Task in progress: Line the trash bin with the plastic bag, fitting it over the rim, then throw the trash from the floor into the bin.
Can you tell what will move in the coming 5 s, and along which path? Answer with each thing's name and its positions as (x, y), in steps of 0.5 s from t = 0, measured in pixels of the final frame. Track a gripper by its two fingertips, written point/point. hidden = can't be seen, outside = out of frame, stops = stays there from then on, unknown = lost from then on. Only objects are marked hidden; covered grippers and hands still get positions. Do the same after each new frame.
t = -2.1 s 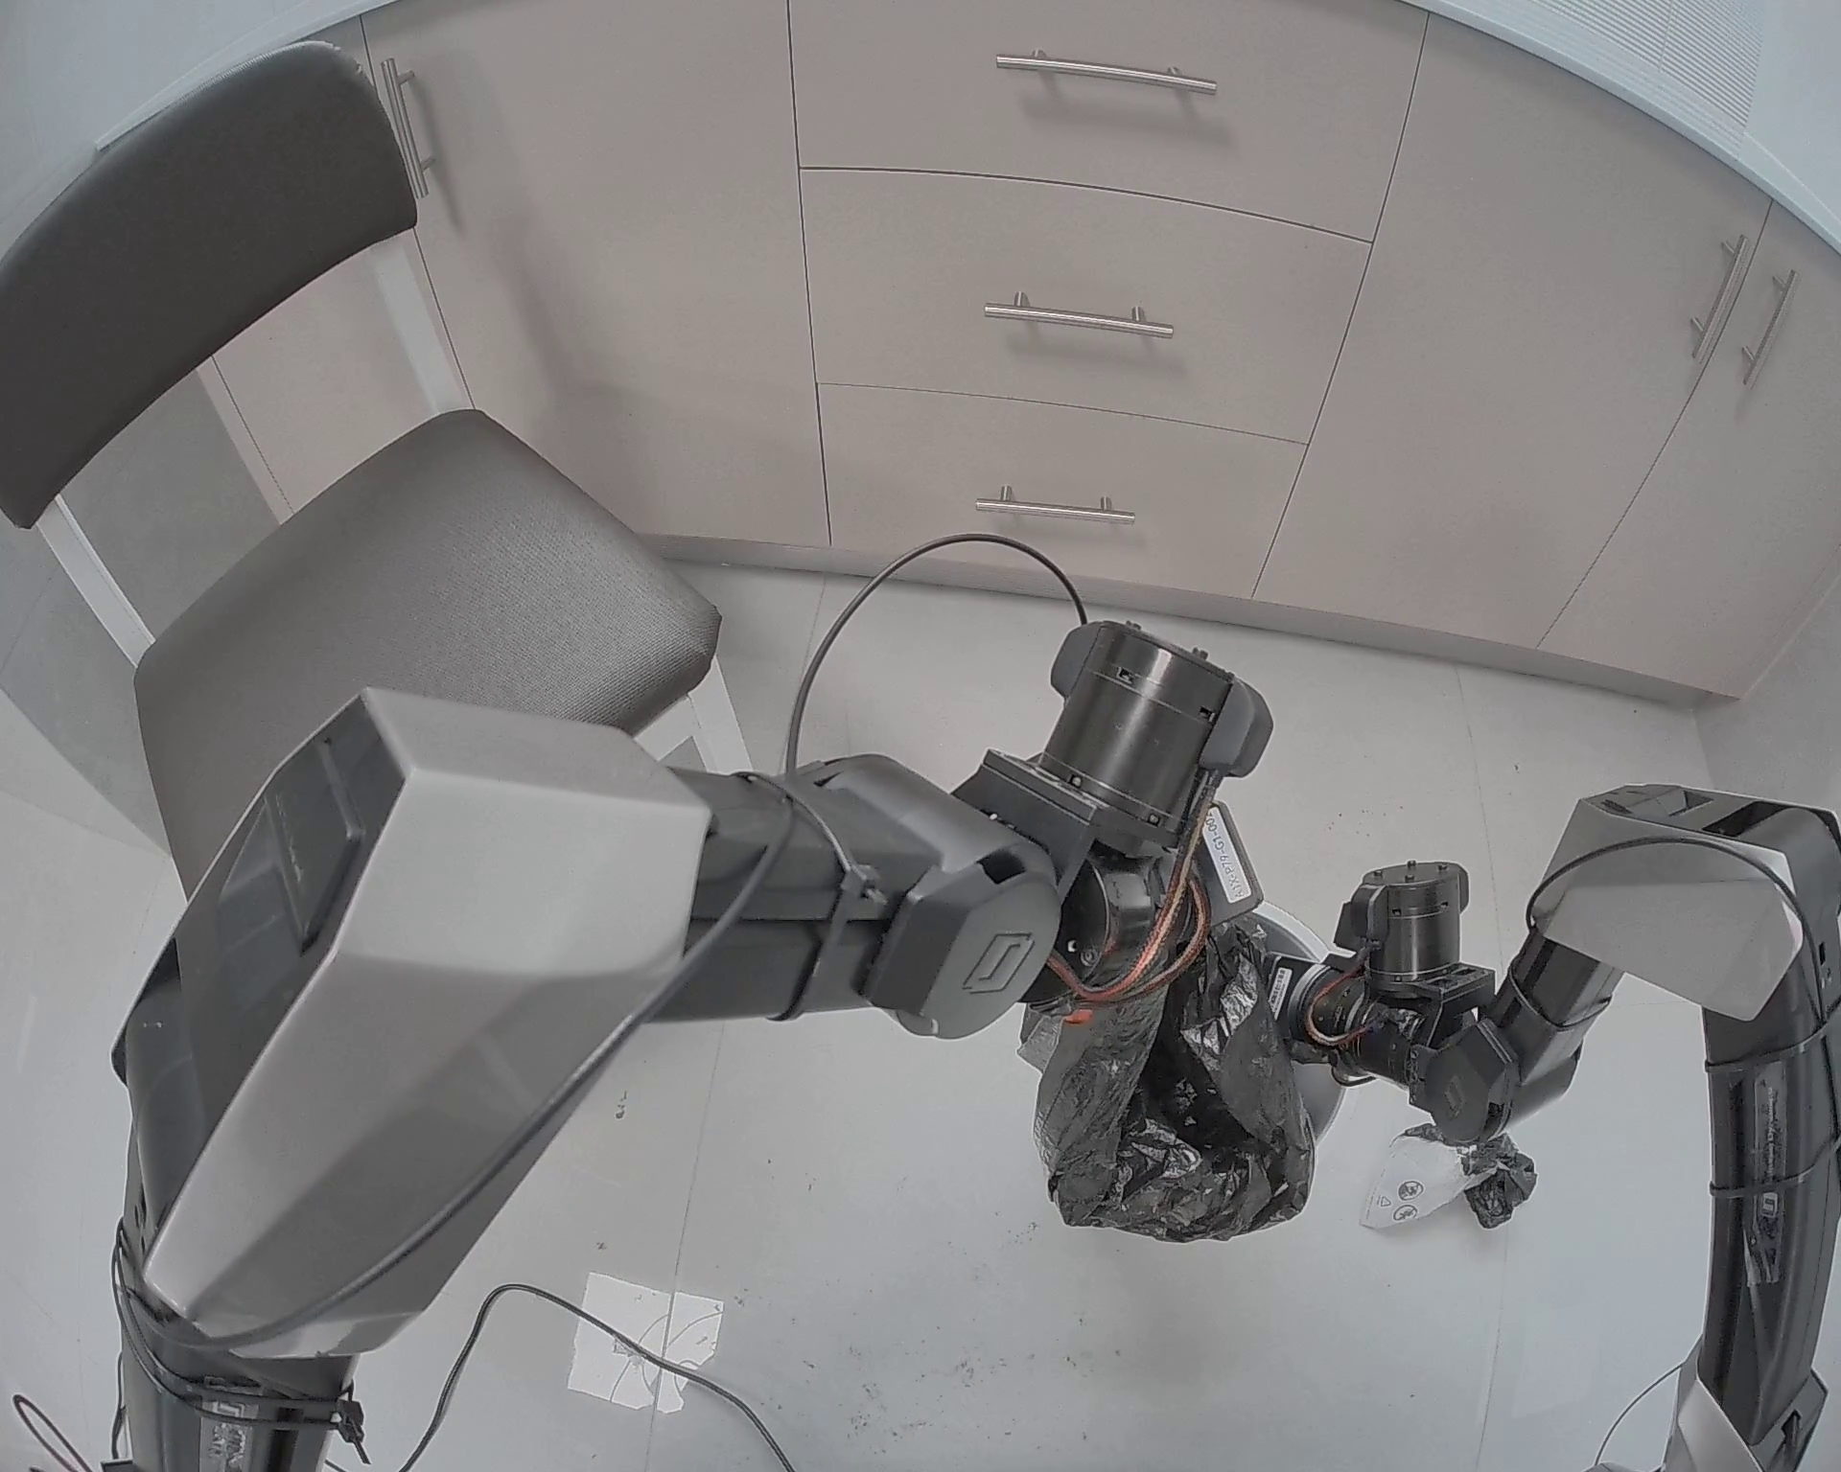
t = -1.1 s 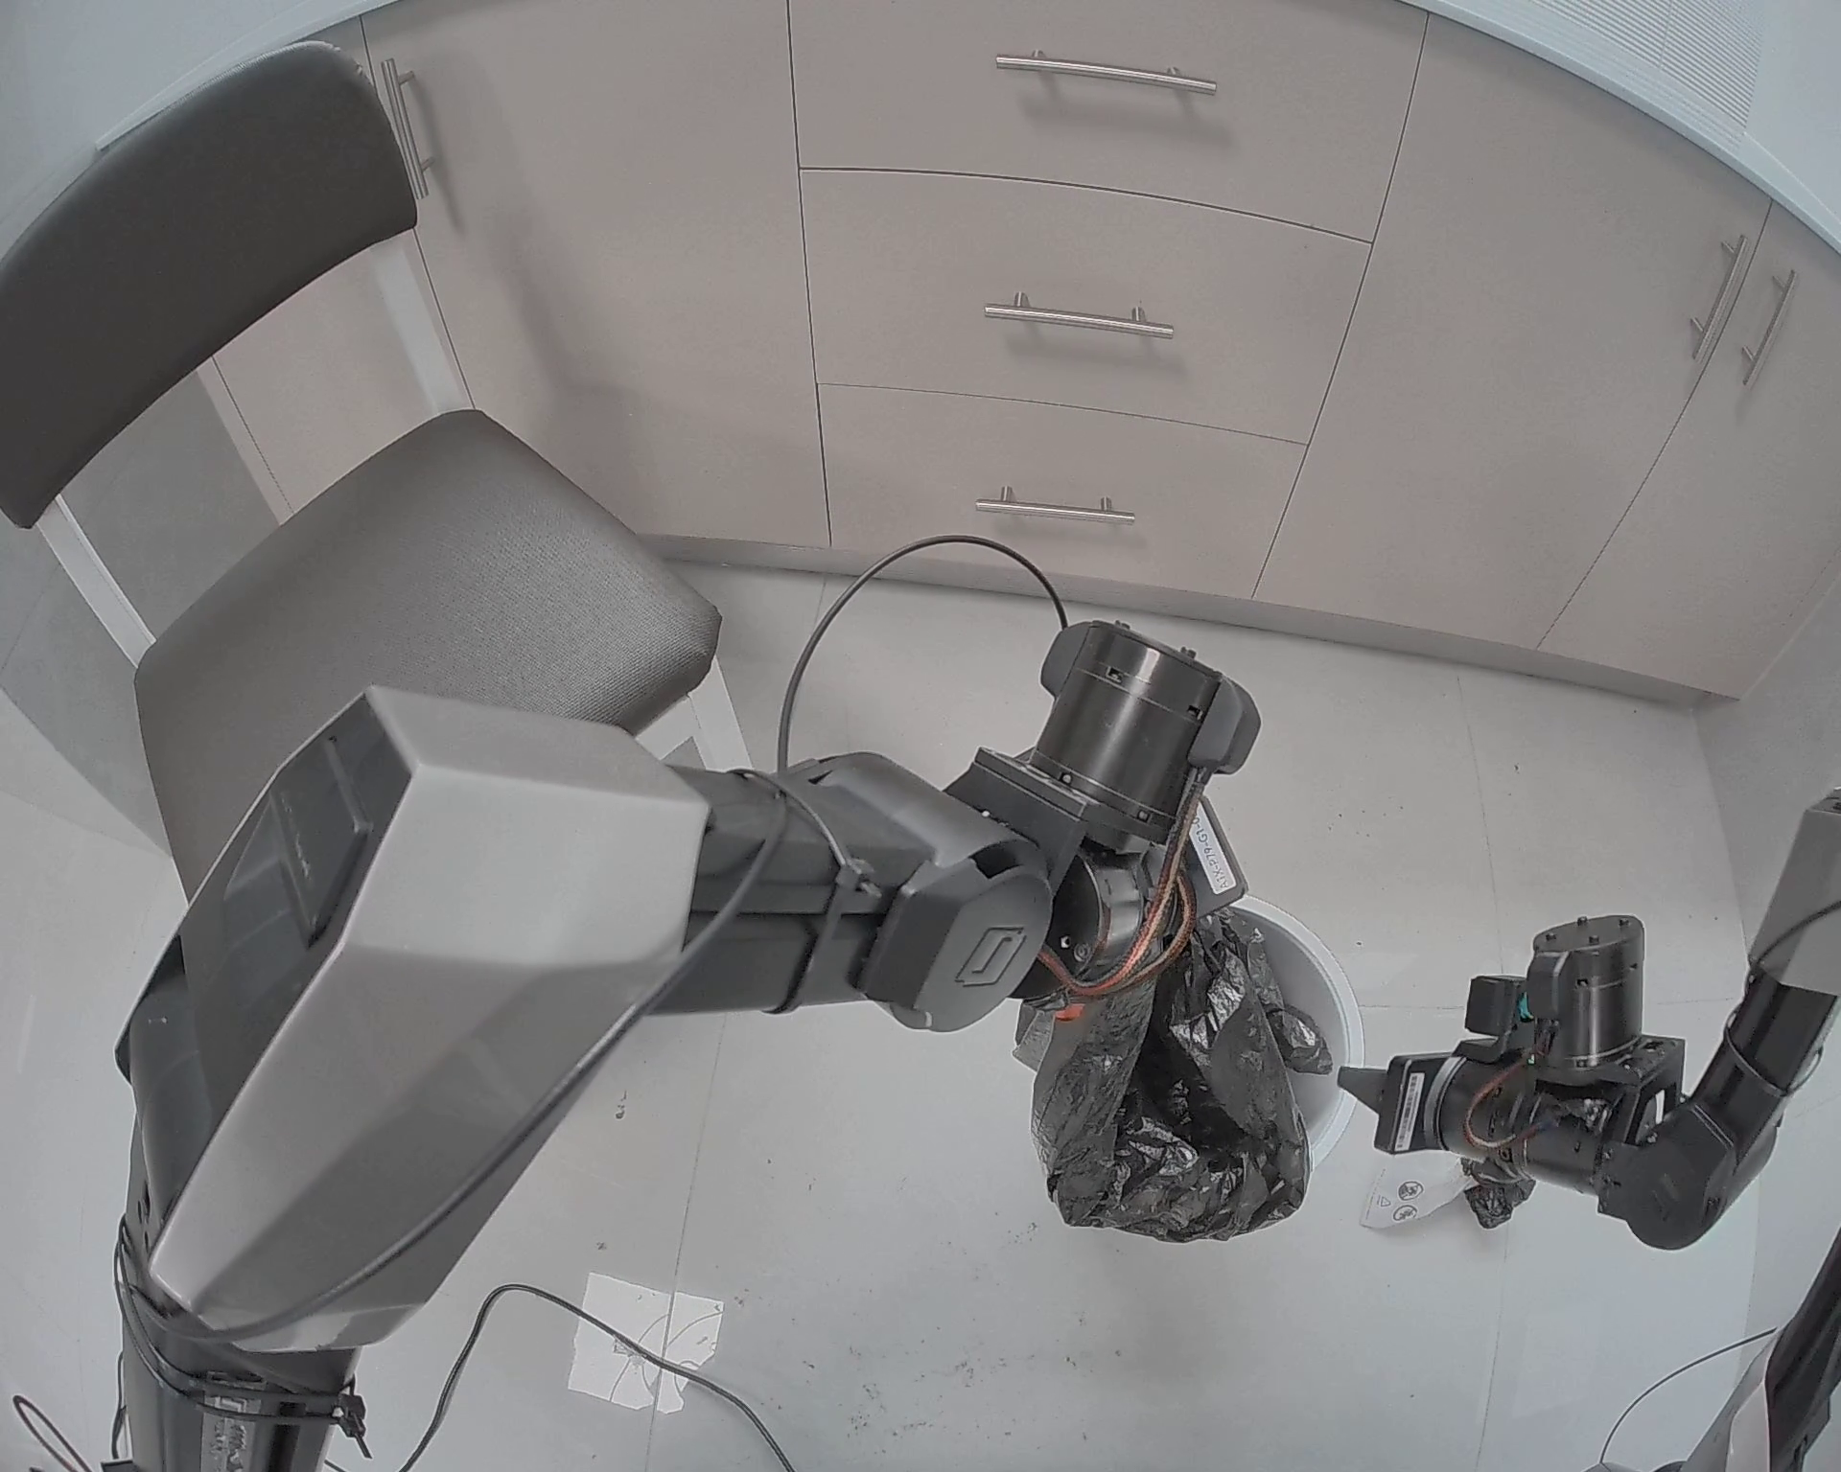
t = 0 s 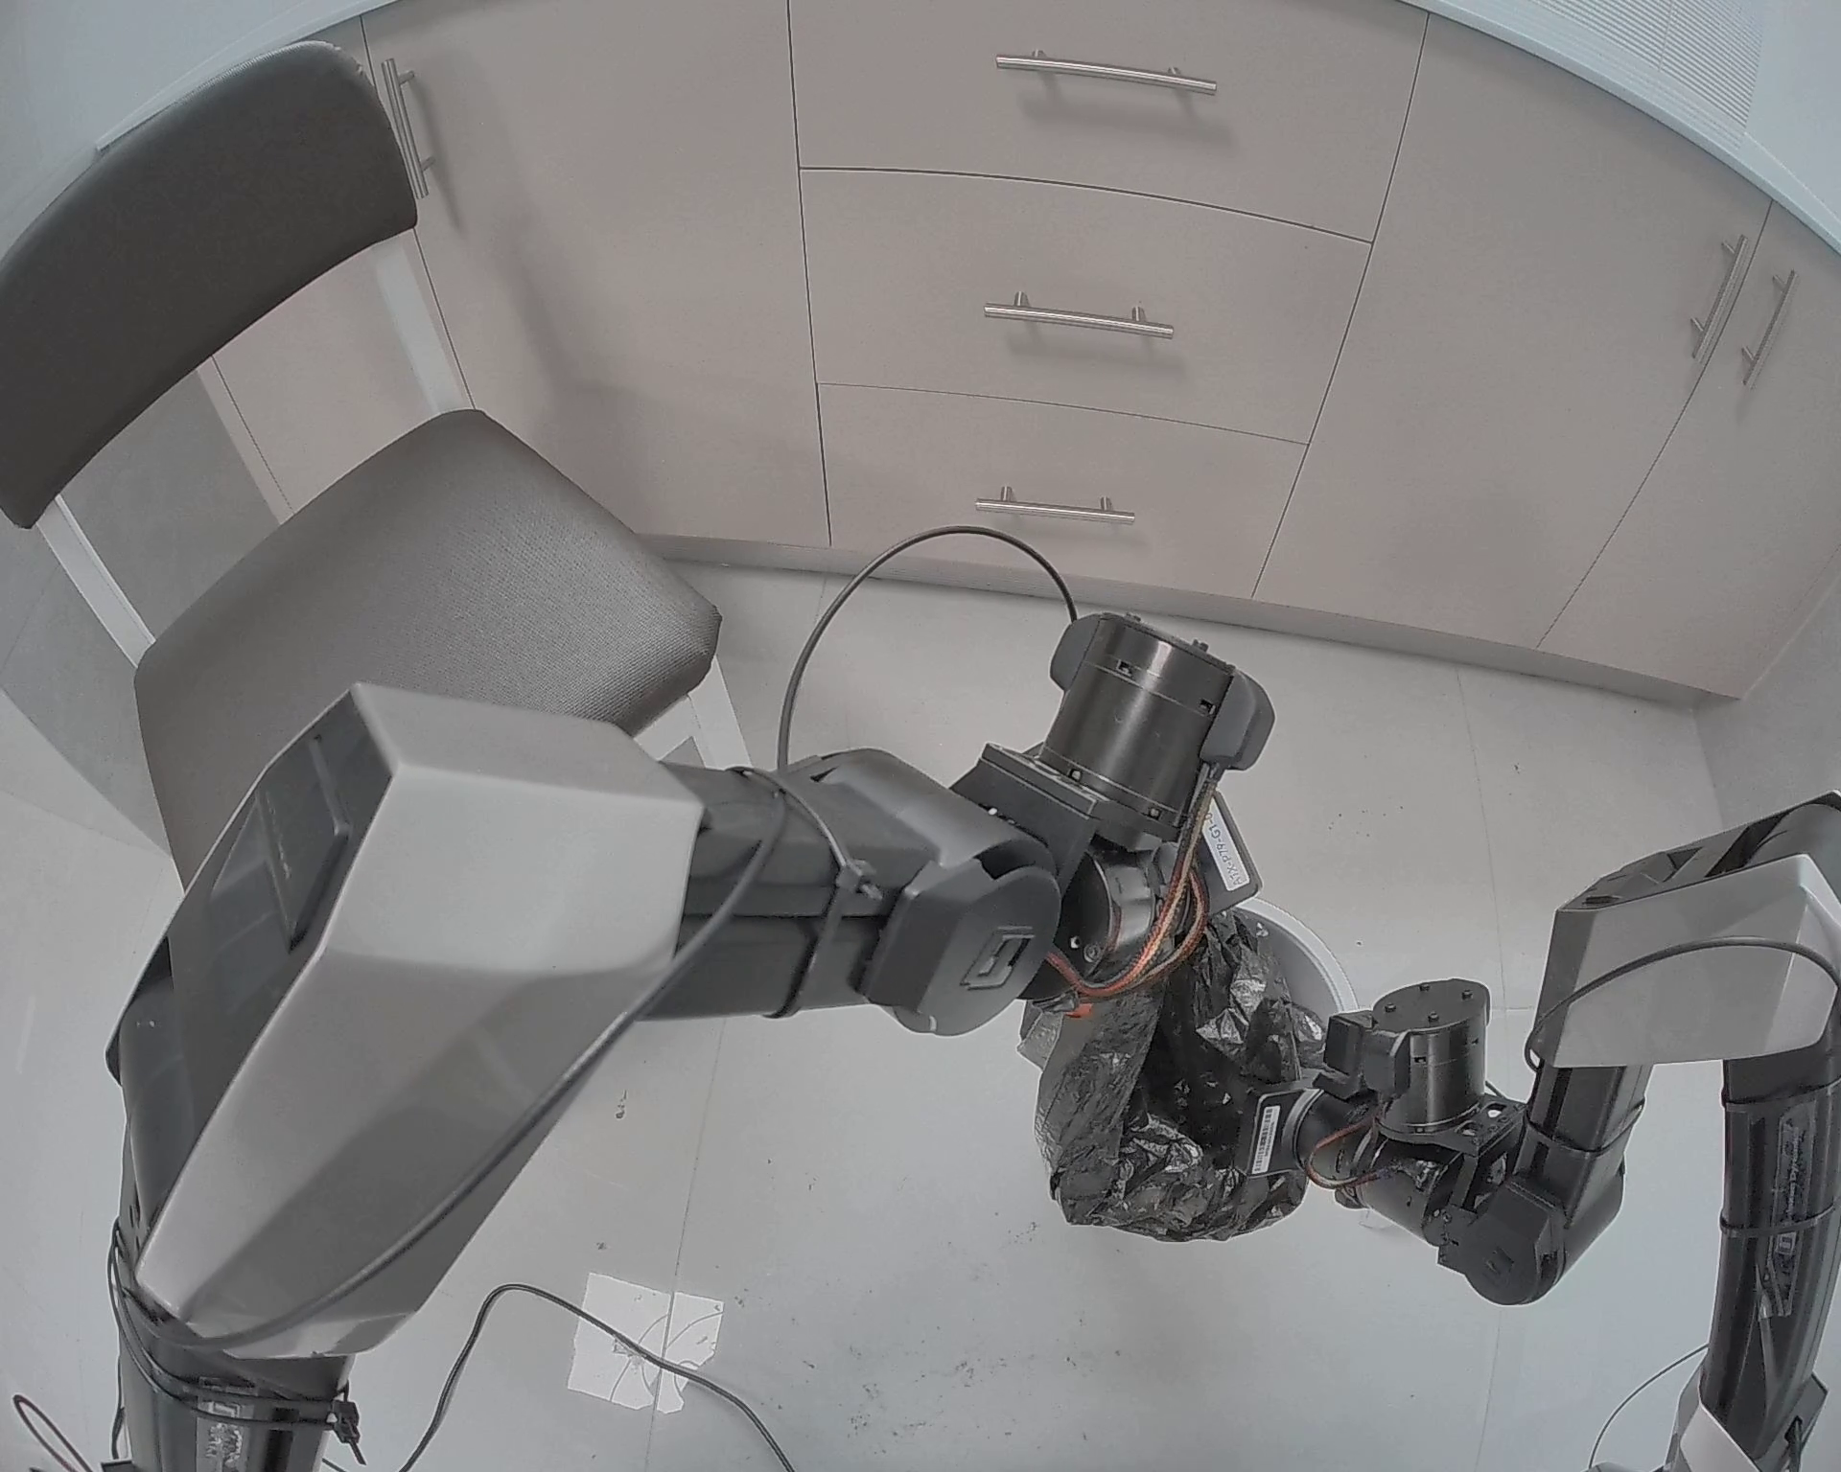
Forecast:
robot's left gripper: (1169, 891)/(1177, 888) (1171, 908)/(1179, 904) (1100, 904)/(1108, 902) (1121, 957)/(1128, 956) (1084, 1004)/(1091, 1004) (1027, 1063)/(1034, 1063) (1021, 1052)/(1028, 1051) (1013, 1048)/(1020, 1047) (1008, 1041)/(1015, 1041) (1011, 1043)/(1019, 1042) (987, 1056)/(1019, 1053)
robot's right gripper: (1237, 1074)/(1265, 1070) (1295, 1028)/(1301, 1028) (1365, 1016)/(1371, 1016) (1369, 957)/(1374, 958) (1375, 920)/(1380, 921) (1371, 883)/(1376, 883) (1352, 875)/(1357, 875) (1349, 861)/(1354, 862) (1286, 862)/(1395, 868) (1242, 893)/(1357, 884) (1186, 940)/(1306, 916)

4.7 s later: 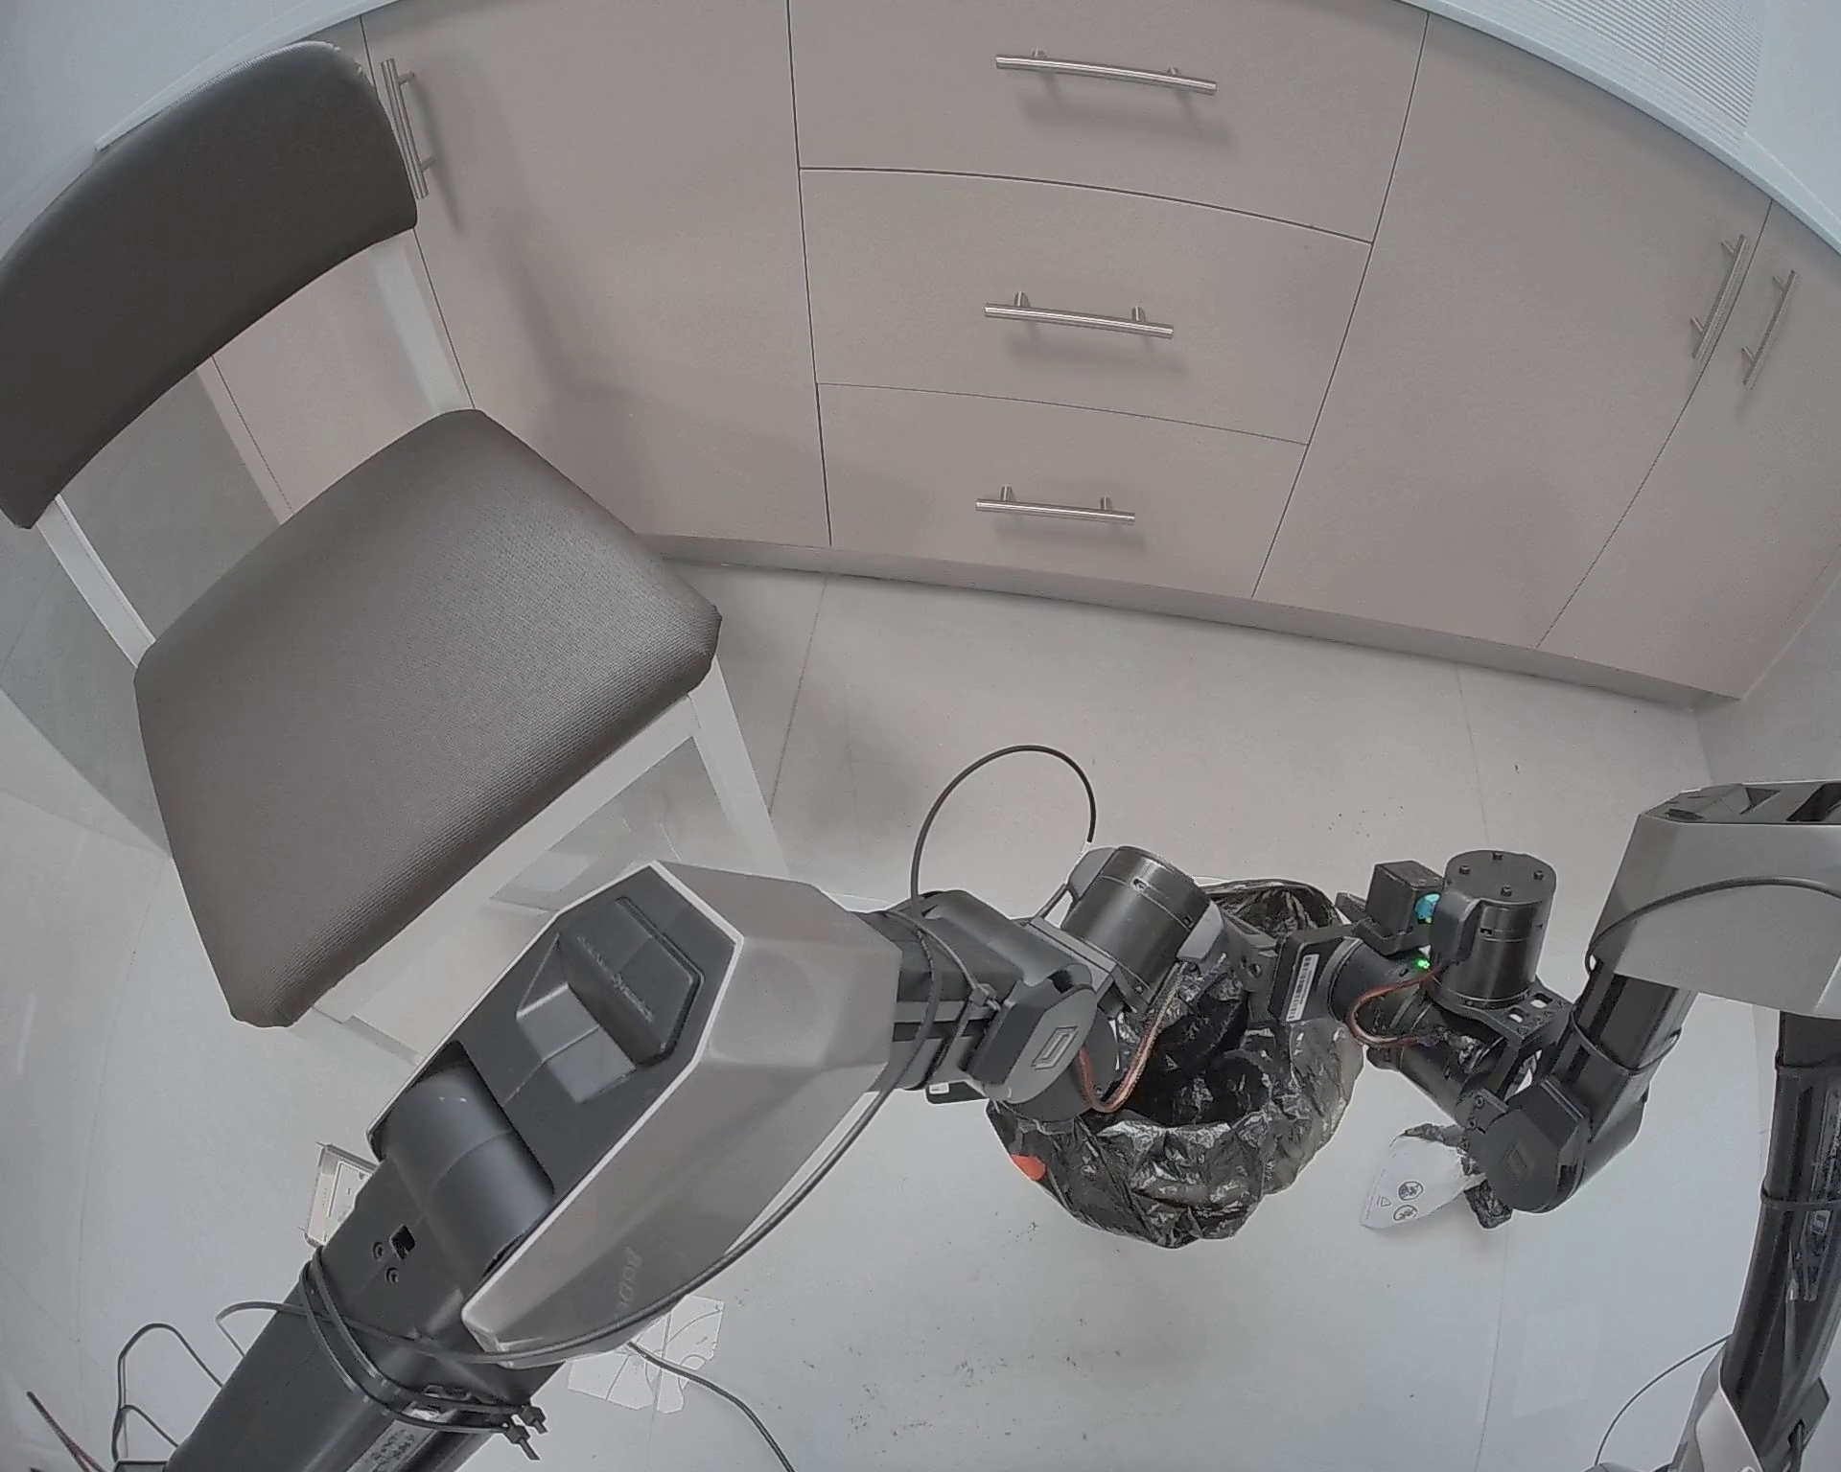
robot's left gripper: (1005, 1050)/(1012, 1049) (934, 1066)/(1067, 1052) (925, 1069)/(1073, 1054) (926, 1068)/(1073, 1053) (925, 1068)/(1072, 1050) (923, 1066)/(1070, 1045) (912, 1059)/(1058, 1035) (896, 1051)/(1041, 1026) (866, 1074)/(1007, 1052) (857, 1139)/(991, 1126) (821, 1184)/(959, 1161)
robot's right gripper: (1221, 907)/(1339, 894) (1163, 946)/(1283, 920) (1152, 951)/(1273, 925) (1148, 970)/(1267, 945) (1152, 910)/(1270, 894) (1153, 857)/(1269, 846) (1150, 850)/(1263, 840) (1149, 866)/(1262, 855) (1168, 870)/(1282, 857) (1192, 881)/(1307, 868) (1196, 963)/(1312, 951)

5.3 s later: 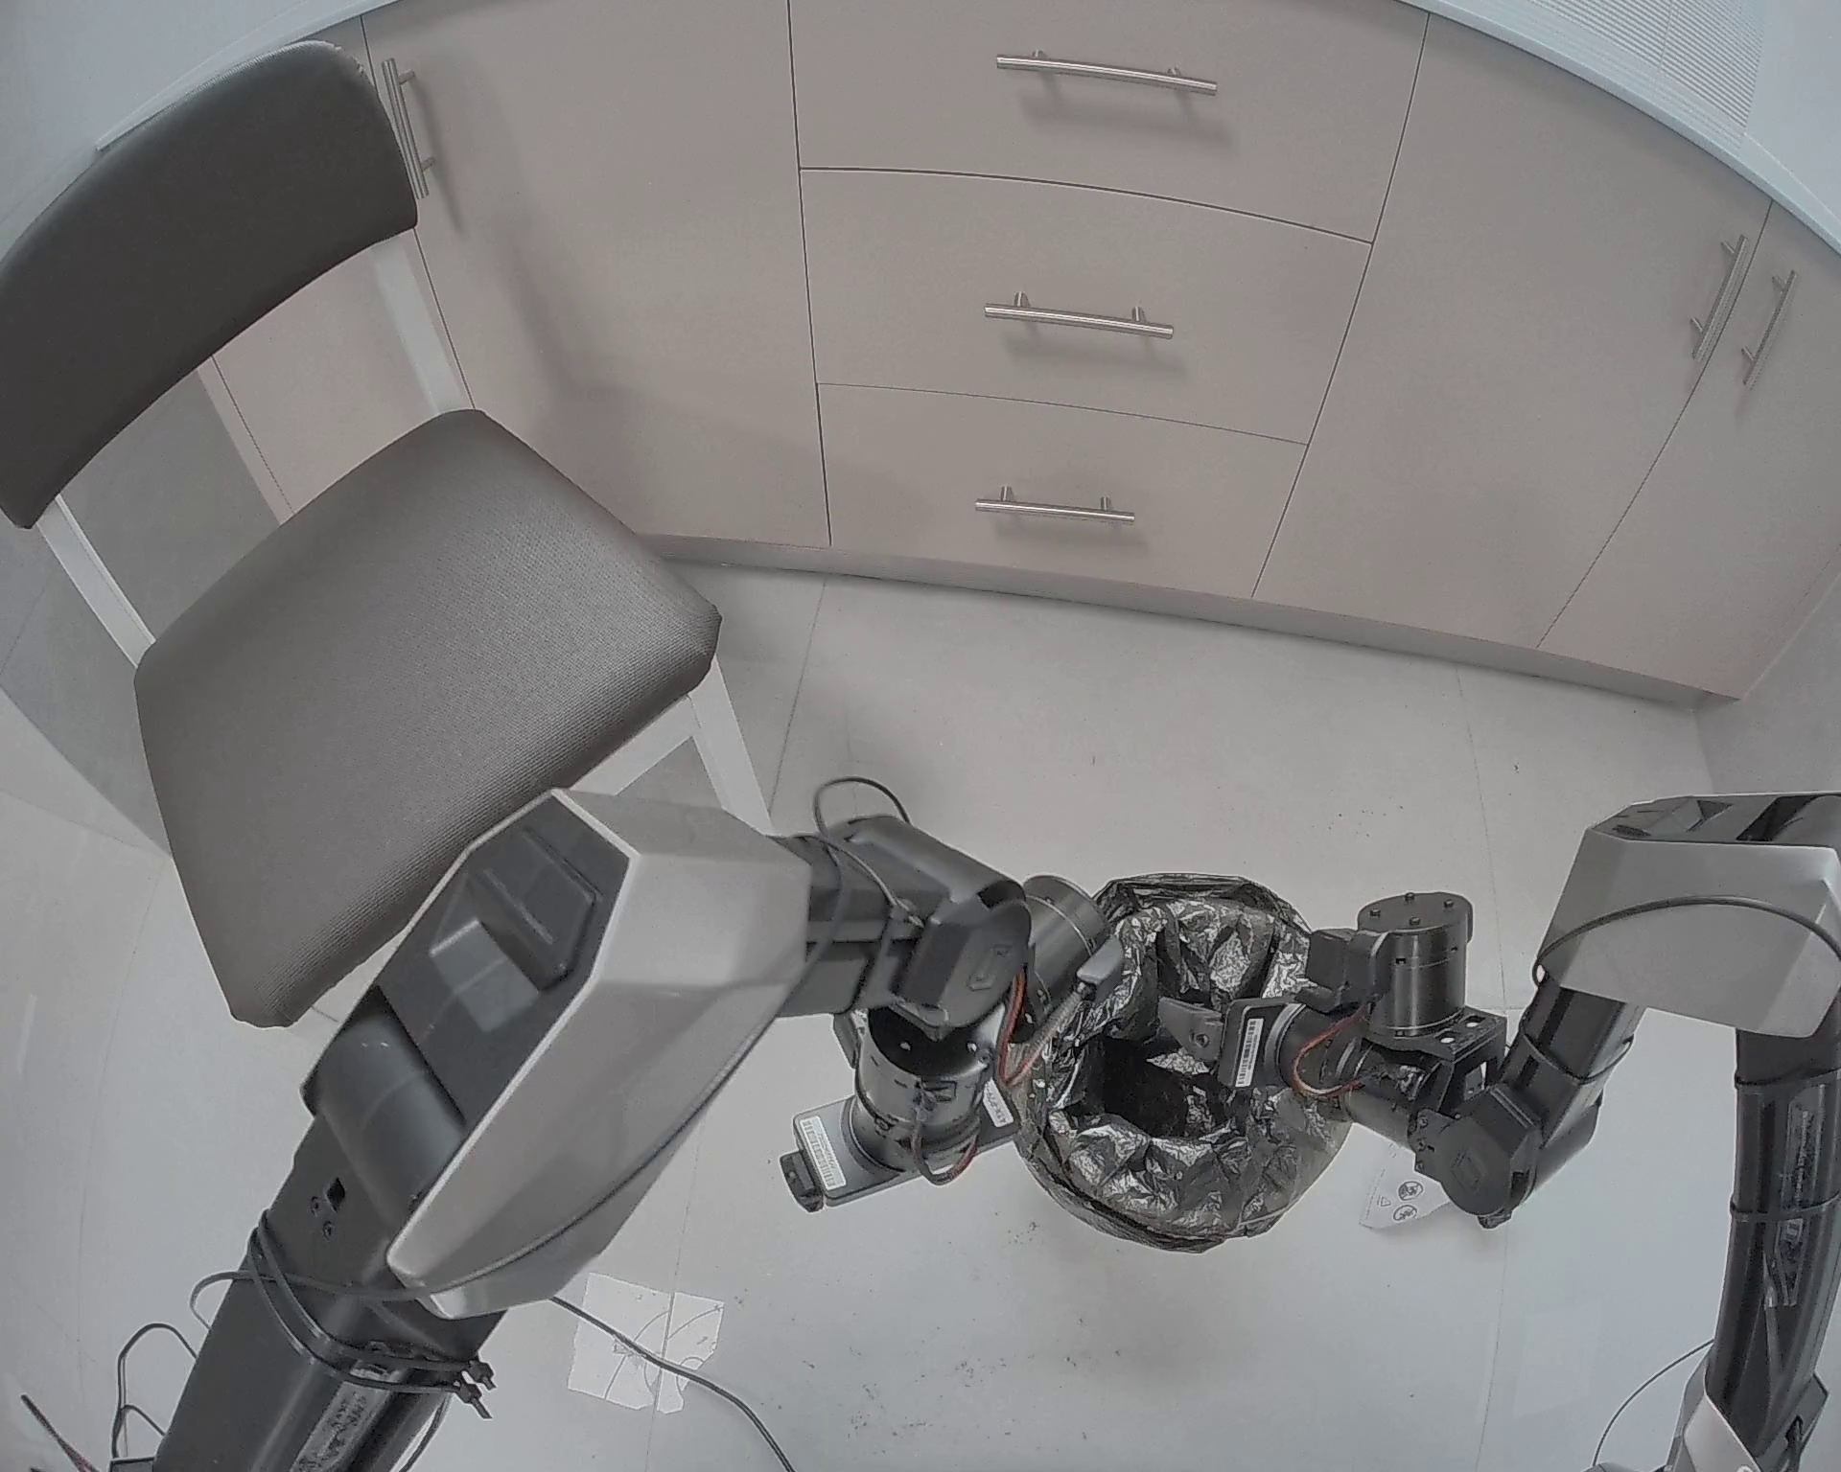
robot's left gripper: (819, 1207)/(965, 1156) (810, 1164)/(957, 1092) (815, 1138)/(967, 1059) (819, 1140)/(970, 1059) (818, 1141)/(969, 1059) (818, 1149)/(968, 1069) (829, 1158)/(982, 1080) (824, 1153)/(1010, 1071) (721, 1125)/(951, 1028) (148, 820)/(312, 599) outside
robot's right gripper: (1169, 999)/(1284, 991) (1153, 1036)/(1263, 1031) (1126, 1053)/(1235, 1047) (1113, 1020)/(1232, 1014) (1132, 964)/(1247, 966) (1132, 988)/(1241, 992) (1122, 971)/(1232, 980) (1110, 974)/(1229, 980) (1172, 968)/(1297, 967) (1331, 988)/(1446, 965) (1375, 991)/(1485, 965)

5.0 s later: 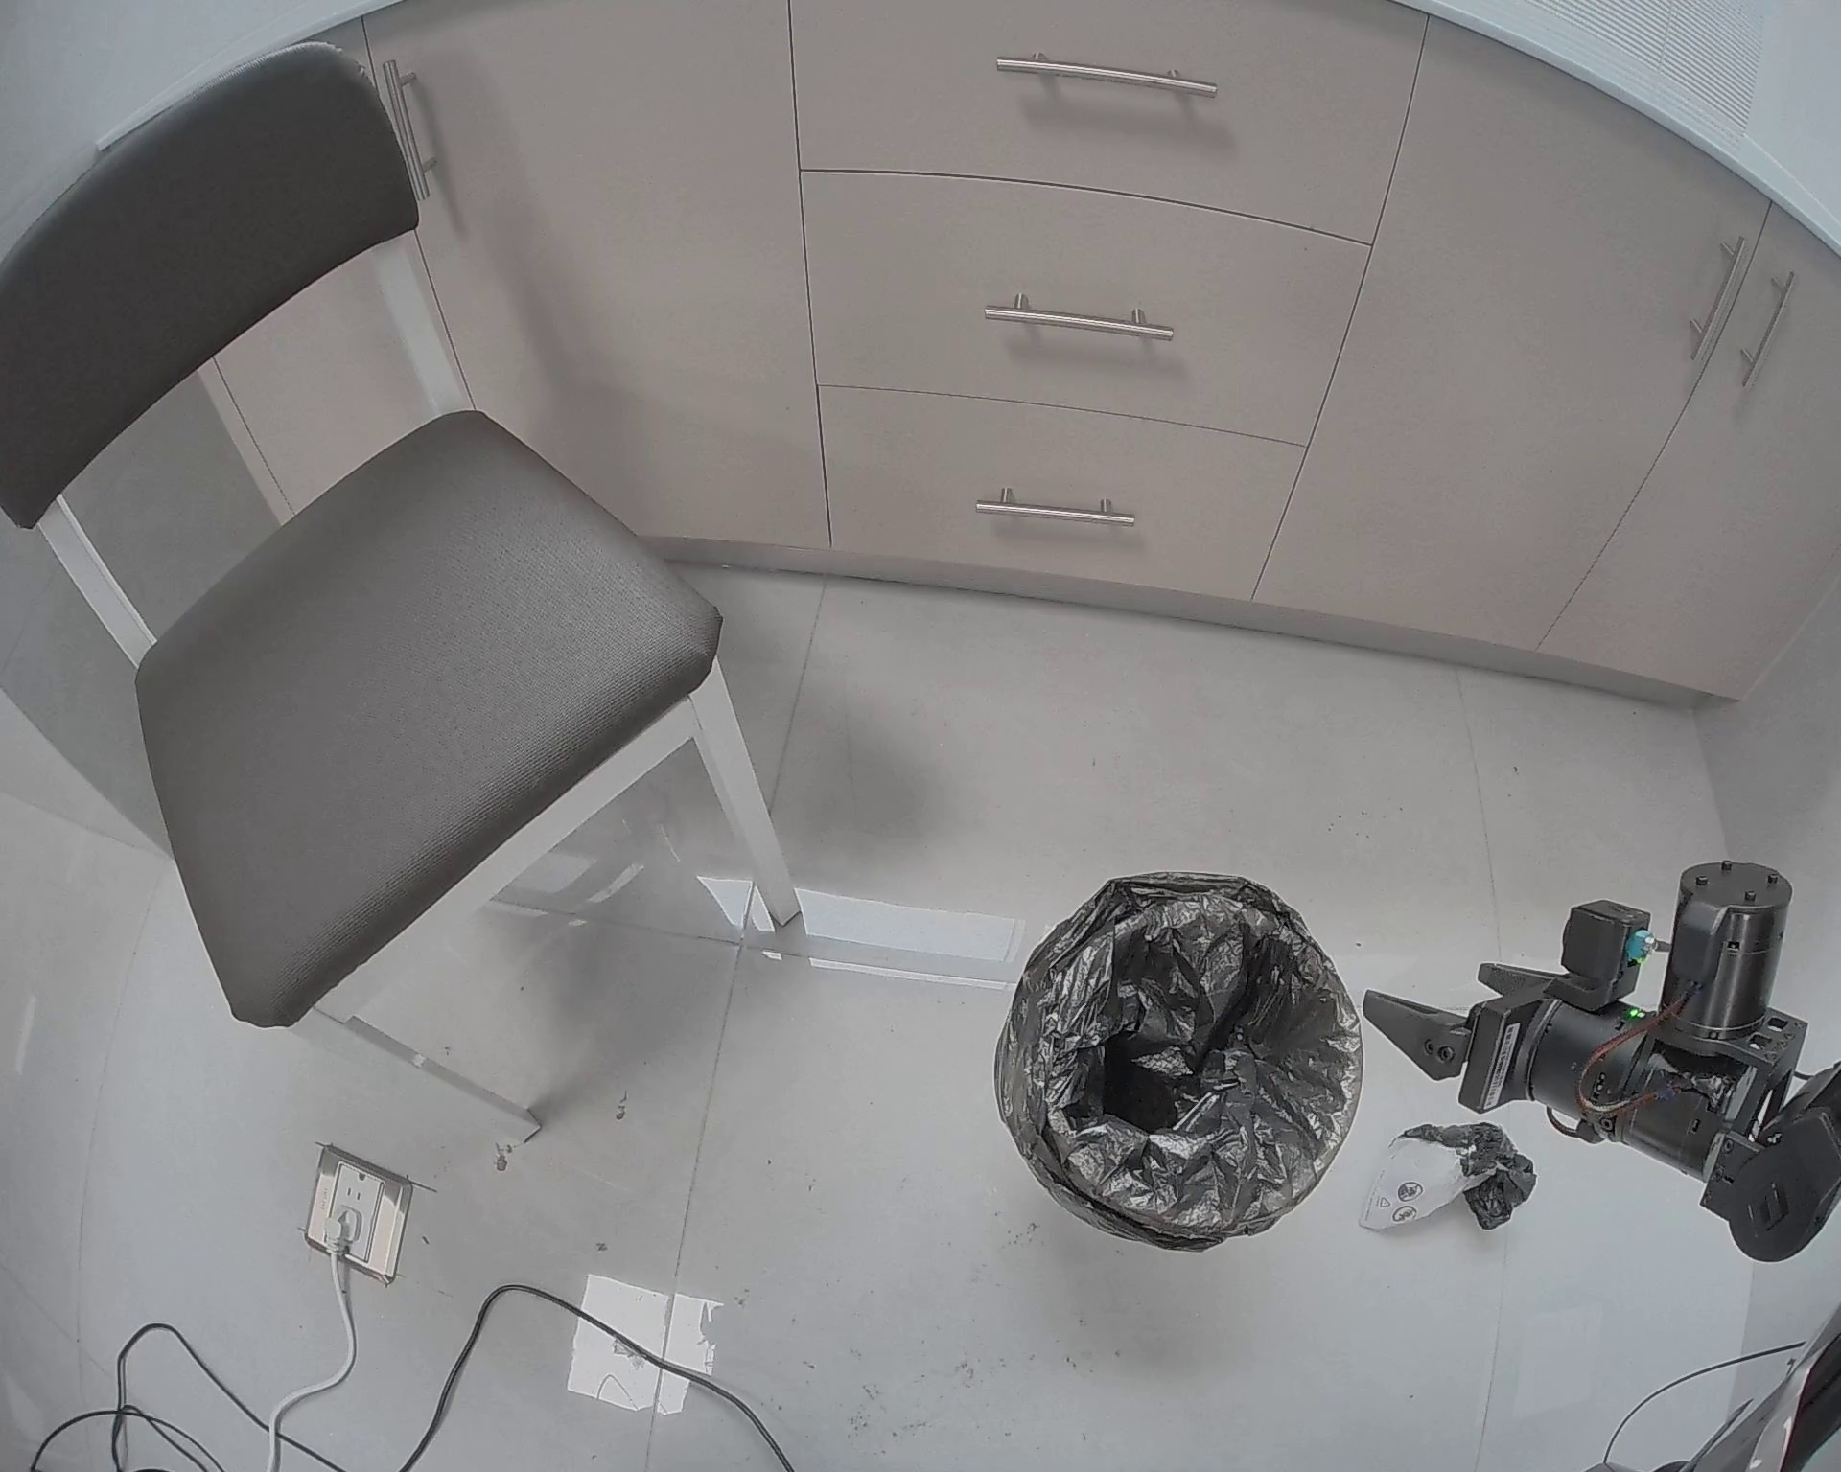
crumpled white and black trash: (1447, 1176) (1447, 1176) (1447, 1176) (1447, 1176) (1447, 1176) (1447, 1176) (1447, 1176) (1449, 1199) (1450, 1202) (1447, 1222) (1445, 1322)
robot's left gripper: outside outside (38, 1206)/(145, 1250) (89, 1215)/(226, 1313) (73, 1229)/(199, 1290) stops
robot's right gripper: (1375, 991)/(1485, 965) (1391, 955)/(1499, 936) (1398, 933)/(1503, 923) (1368, 856)/(1471, 863) (1391, 854)/(1487, 867) (1385, 835)/(1475, 859) (1373, 1070)/(1463, 1079) (1375, 1196)/(1466, 1195) (1401, 1185)/(1446, 1184) (1421, 1195)/(1427, 1195) (1425, 1285)/(1431, 1285)

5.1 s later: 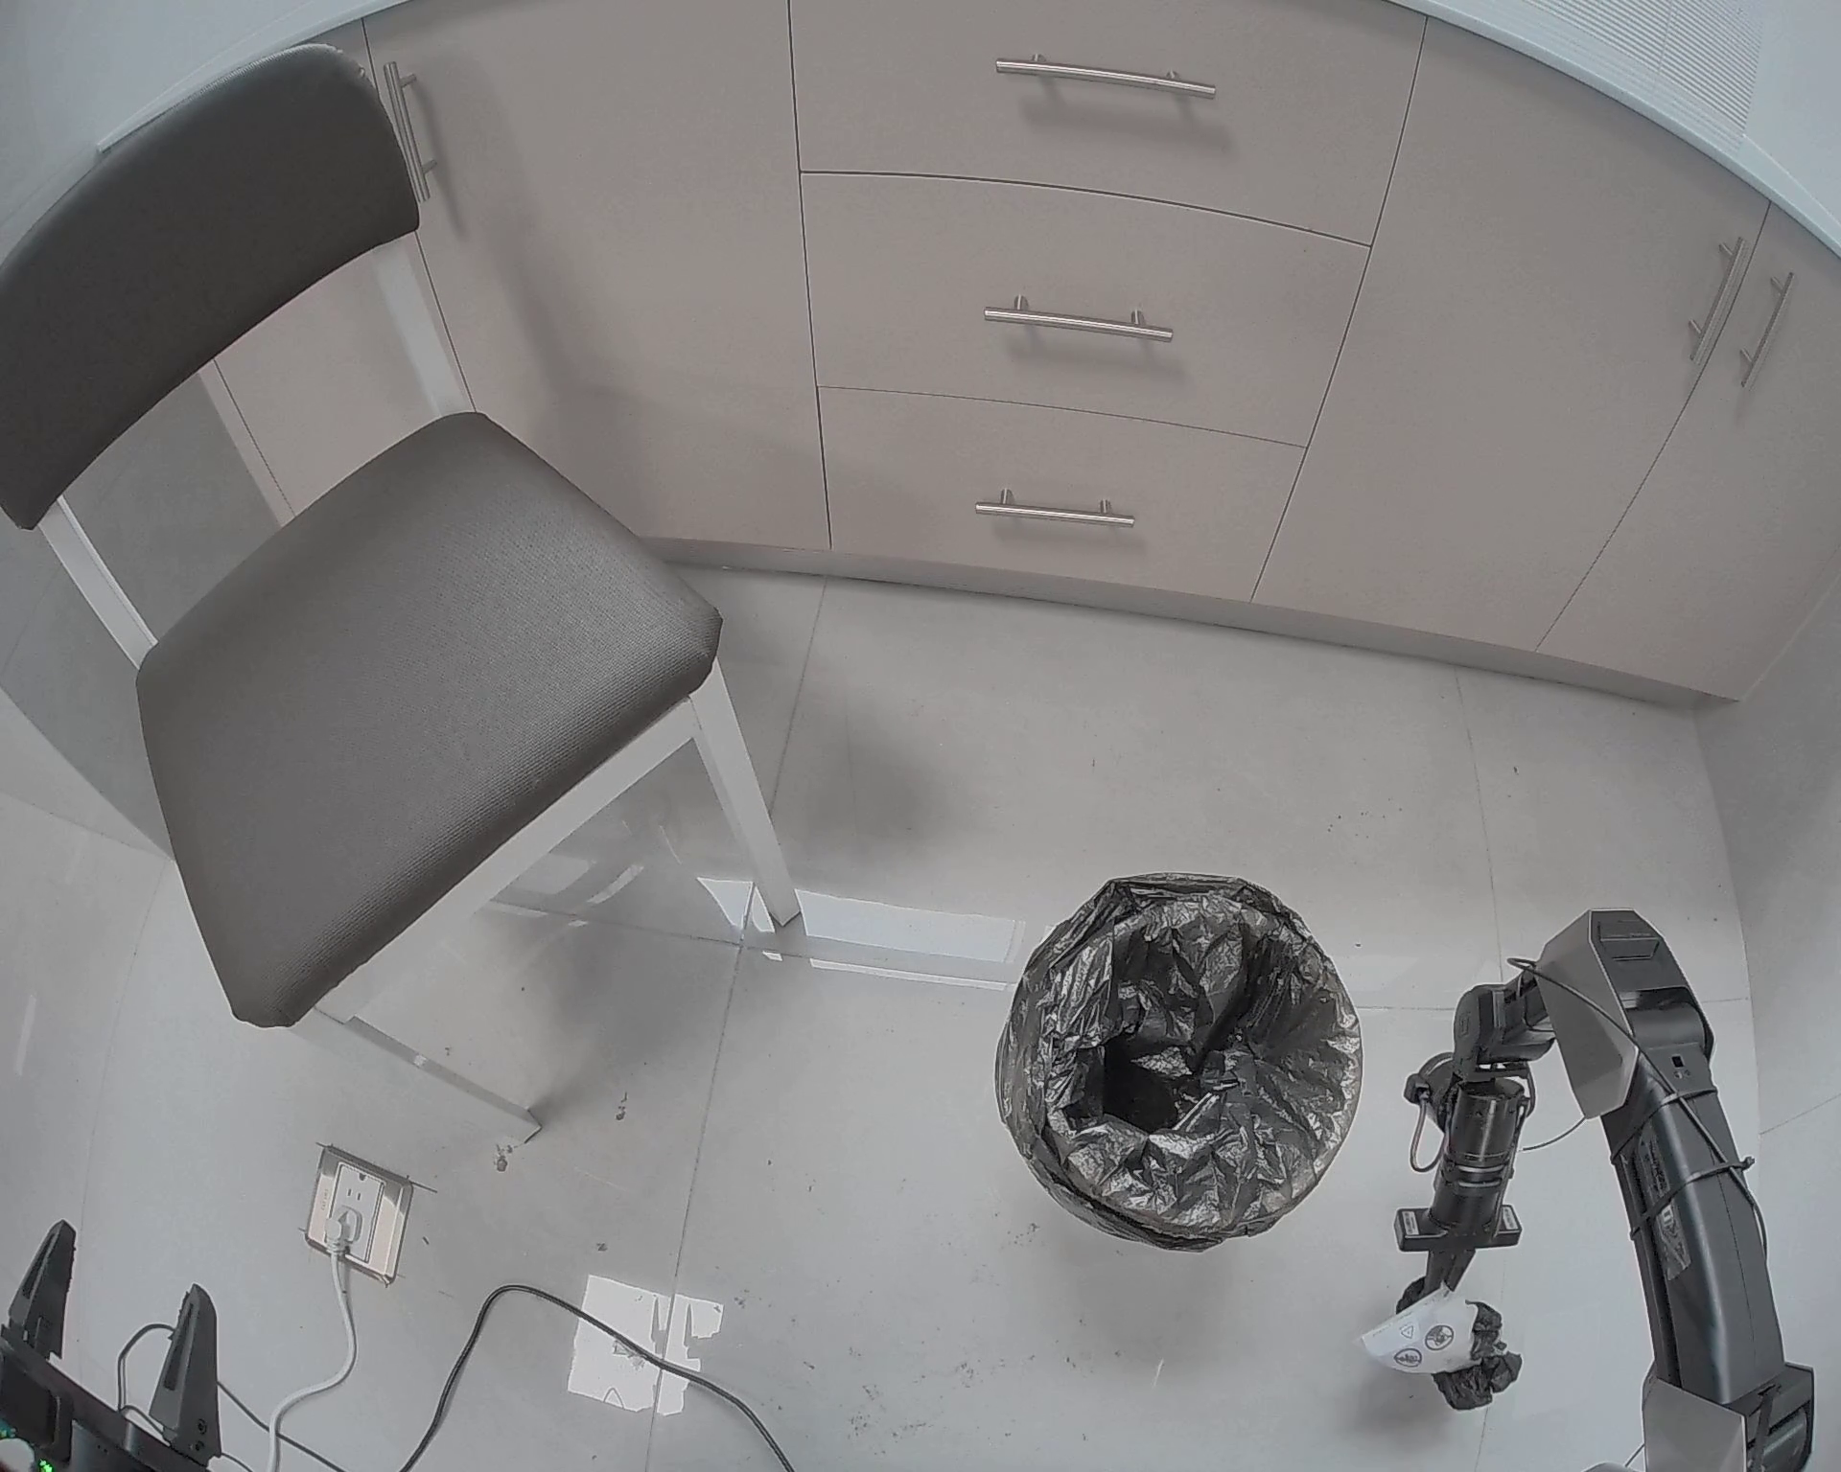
crumpled white and black trash: (1444, 1346) (1432, 1369) (1404, 1249) (1339, 1103) (1278, 1033) (1236, 1025) (1194, 1017) (1137, 1042) (1139, 1070) (1142, 1076) (1149, 1093)
robot's right gripper: (1434, 1302)/(1441, 1302) (1437, 1304)/(1443, 1307) (1433, 1150)/(1439, 1155) (1371, 1041)/(1378, 1047) (1305, 857)/(1311, 863) (1260, 879)/(1266, 886) (1229, 937)/(1236, 942) (1182, 919)/(1293, 1003) (1170, 957)/(1232, 995) (1127, 1049)/(1133, 1051) (1116, 1067)/(1122, 1068)

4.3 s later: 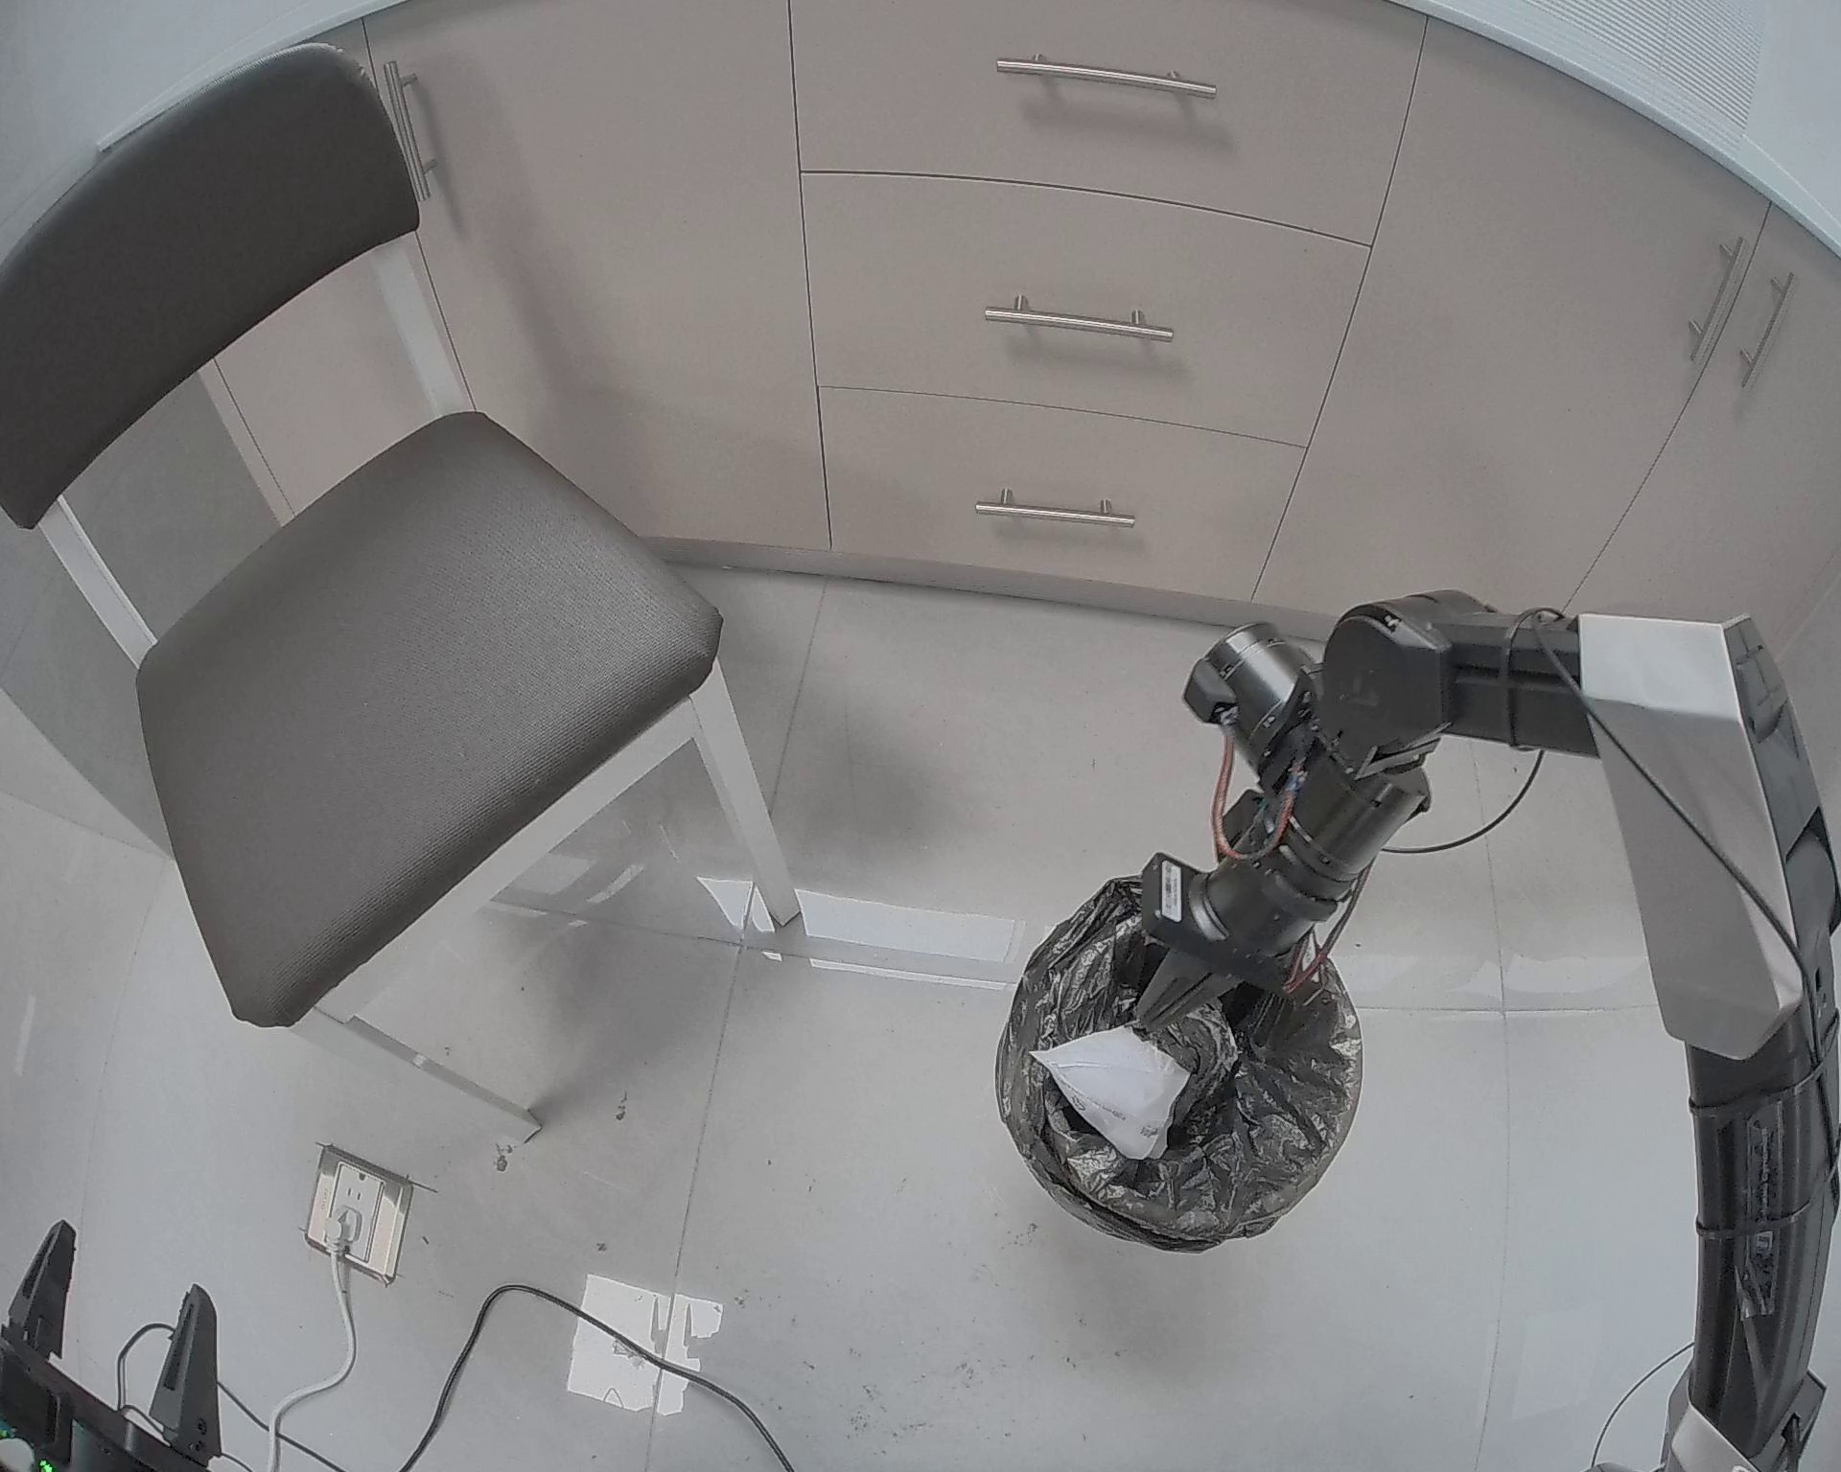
crumpled white and black trash: (1139, 1070) (1146, 1086) (1153, 1103) (1159, 1115) (1162, 1121) (1165, 1127) (1162, 1113) stops
robot's right gripper: (1144, 1014)/(1151, 1016) (1110, 1049)/(1116, 1051) (1144, 1086)/(1149, 1087) (1160, 1110)/(1165, 1112) (1162, 1142)/(1167, 1143) (1161, 1162)/(1166, 1163) (1167, 1126)/(1172, 1126) (1251, 965)/(1257, 966) (1555, 737)/(1561, 737) outside outside

